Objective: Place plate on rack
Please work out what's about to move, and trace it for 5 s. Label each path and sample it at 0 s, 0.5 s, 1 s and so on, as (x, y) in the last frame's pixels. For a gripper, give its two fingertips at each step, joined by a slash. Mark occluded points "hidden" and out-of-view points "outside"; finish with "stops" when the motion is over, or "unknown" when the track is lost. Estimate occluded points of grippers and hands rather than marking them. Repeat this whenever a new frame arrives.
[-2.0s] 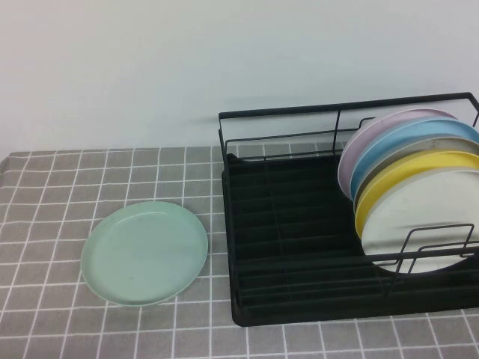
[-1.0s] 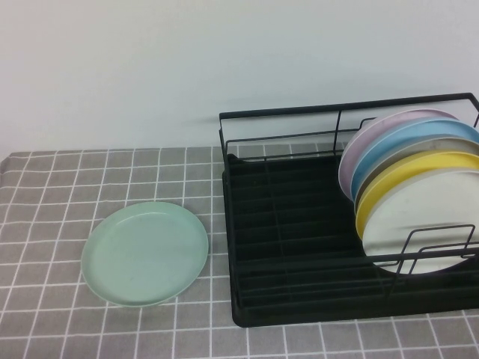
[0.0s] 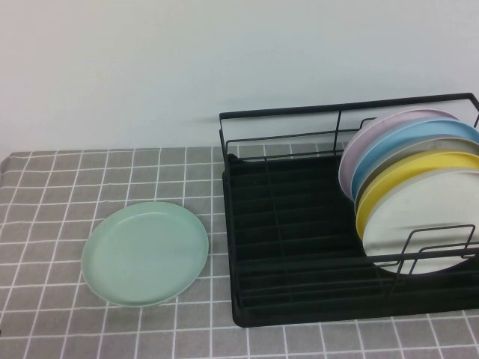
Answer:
robot's left gripper: (0, 327)/(0, 327) outside outside outside outside (62, 176)/(62, 176) (65, 201)/(65, 201) (41, 231)/(43, 231) (63, 235)/(80, 229) (90, 256)/(104, 248) (101, 257)/(102, 256)
robot's right gripper: outside outside outside outside outside outside outside (447, 218)/(448, 218) (446, 221)/(446, 221) (439, 215)/(439, 215) (438, 214)/(438, 214)

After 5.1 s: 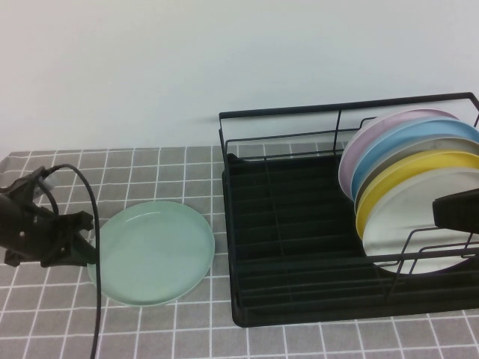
mint green plate: (151, 253) (151, 207) (150, 162) (245, 179) (323, 194) (335, 197) (348, 202) (399, 211) (451, 152) (455, 163) (453, 177)
robot's left gripper: (101, 257)/(102, 256) (101, 224)/(102, 224) (85, 157)/(85, 157) (168, 146)/(168, 146) (236, 163)/(236, 163) (242, 165)/(243, 165) (262, 172)/(264, 173) (267, 152)/(294, 148) (210, 145)/(210, 145) (92, 182)/(92, 182) (80, 197)/(80, 197)
robot's right gripper: (437, 214)/(437, 214) (438, 216)/(438, 216) (439, 218)/(439, 218) (424, 171)/(430, 171) (423, 181)/(432, 181) (424, 180)/(431, 180) (426, 189)/(428, 188) (467, 202)/(468, 201) outside outside outside

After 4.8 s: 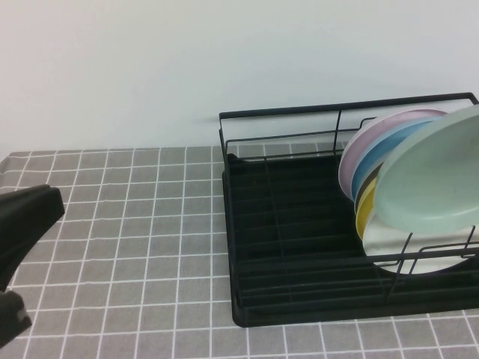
mint green plate: (454, 166) (453, 194) (452, 222) (452, 228) (451, 223) (445, 232) (442, 239) stops
robot's left gripper: (80, 197)/(80, 197) (78, 197)/(78, 197) (77, 196)/(77, 196) (77, 200)/(77, 200) (77, 204)/(78, 204) (83, 215)/(84, 215) (86, 222)/(86, 222) (94, 244)/(94, 244) (70, 238)/(70, 238) (100, 273)/(100, 273) (119, 297)/(119, 297)
robot's right gripper: outside outside outside outside outside outside (439, 219)/(478, 179) (431, 325)/(444, 252) outside/(456, 337) (459, 330)/(459, 319) outside

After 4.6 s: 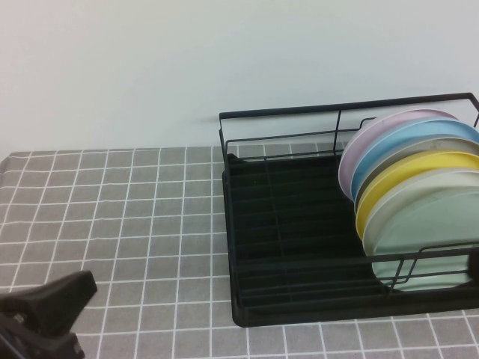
robot's left gripper: (105, 279)/(105, 279) (118, 306)/(118, 306) (47, 318)/(47, 318) outside outside outside stops
robot's right gripper: (466, 276)/(467, 273) outside outside outside outside outside outside outside outside stops

